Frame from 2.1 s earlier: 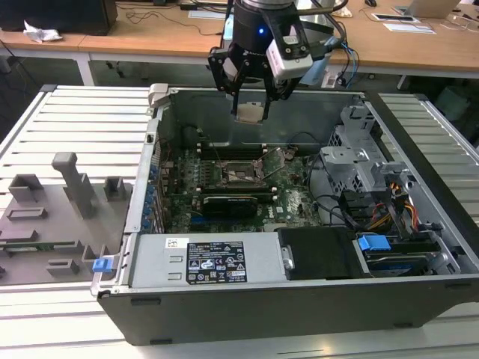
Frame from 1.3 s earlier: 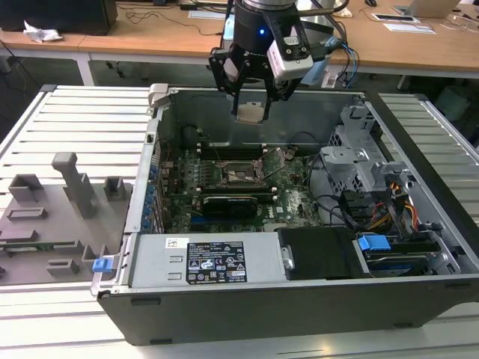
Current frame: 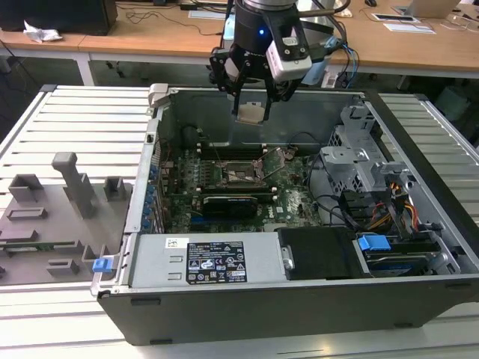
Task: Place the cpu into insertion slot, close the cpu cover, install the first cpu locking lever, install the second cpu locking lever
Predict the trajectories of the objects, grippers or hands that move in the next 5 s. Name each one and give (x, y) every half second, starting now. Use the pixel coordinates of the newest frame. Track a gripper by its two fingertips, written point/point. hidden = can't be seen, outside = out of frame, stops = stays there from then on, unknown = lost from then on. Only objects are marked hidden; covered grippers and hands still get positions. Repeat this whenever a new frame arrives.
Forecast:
gripper: (263, 118)/(238, 114) (264, 119)/(239, 113) (264, 120)/(240, 113) (264, 120)/(240, 113) (264, 122)/(241, 114) (264, 123)/(241, 114) (264, 124)/(242, 115) (264, 126)/(243, 115) stops

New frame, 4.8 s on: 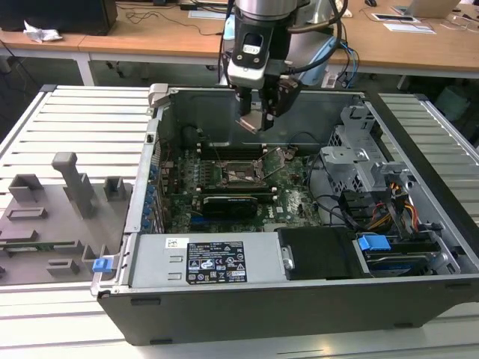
square silver CPU: (253, 120) (252, 121) (252, 121) (251, 121) (251, 122) (251, 124) (251, 126) (251, 128) (251, 130) (251, 133) (250, 137)
gripper: (264, 129)/(246, 116) (264, 130)/(247, 117) (262, 131)/(246, 118) (260, 132)/(244, 118) (259, 133)/(245, 119) (259, 135)/(245, 120) (258, 138)/(246, 123) (257, 140)/(248, 124) (257, 141)/(249, 125) (255, 145)/(249, 129) (254, 149)/(248, 134)

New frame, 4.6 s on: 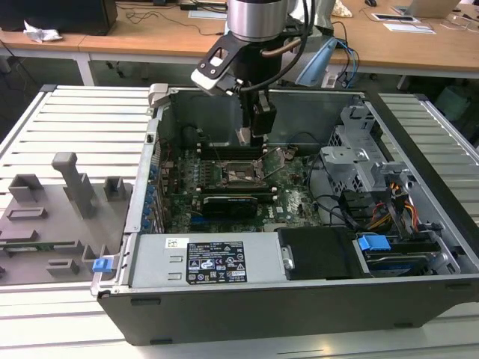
square silver CPU: (251, 134) (250, 137) (250, 141) (250, 143) (250, 143) (250, 144) (250, 144) (250, 145) (250, 147) stops
gripper: (255, 146)/(248, 130) (254, 150)/(248, 134) (253, 152)/(249, 136) (253, 153)/(249, 137) (253, 154)/(249, 138) (252, 154)/(249, 138) (252, 155)/(249, 138) (252, 155)/(249, 139) (252, 157)/(249, 141) stops

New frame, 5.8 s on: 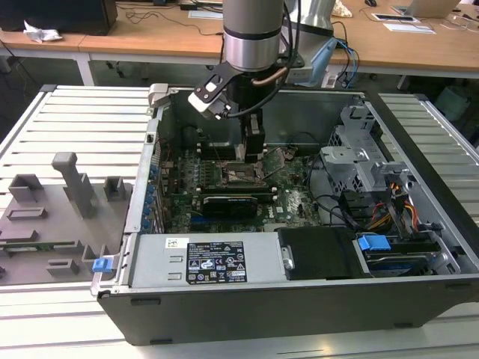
square silver CPU: (248, 152) (247, 153) (246, 155) (245, 156) (244, 158) (242, 162) (241, 167) (240, 169) stops
gripper: (250, 162)/(247, 146) (250, 162)/(247, 146) (249, 163)/(246, 147) (248, 165)/(245, 149) (246, 169)/(244, 153) (244, 172)/(241, 156) (242, 177)/(239, 162) (241, 177)/(239, 162) (241, 179)/(239, 163) stops

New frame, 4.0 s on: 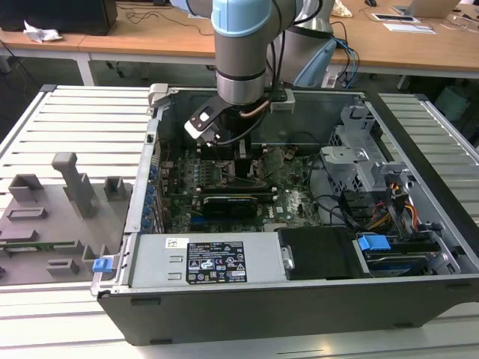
gripper: (241, 179)/(239, 163) (241, 180)/(240, 164) (241, 181)/(239, 166) (240, 181)/(239, 166) (241, 182)/(239, 165) (241, 181)/(239, 164) (241, 181)/(239, 164) (241, 178)/(240, 160) (242, 176)/(240, 159) (241, 172)/(240, 164) (241, 168)/(241, 168)

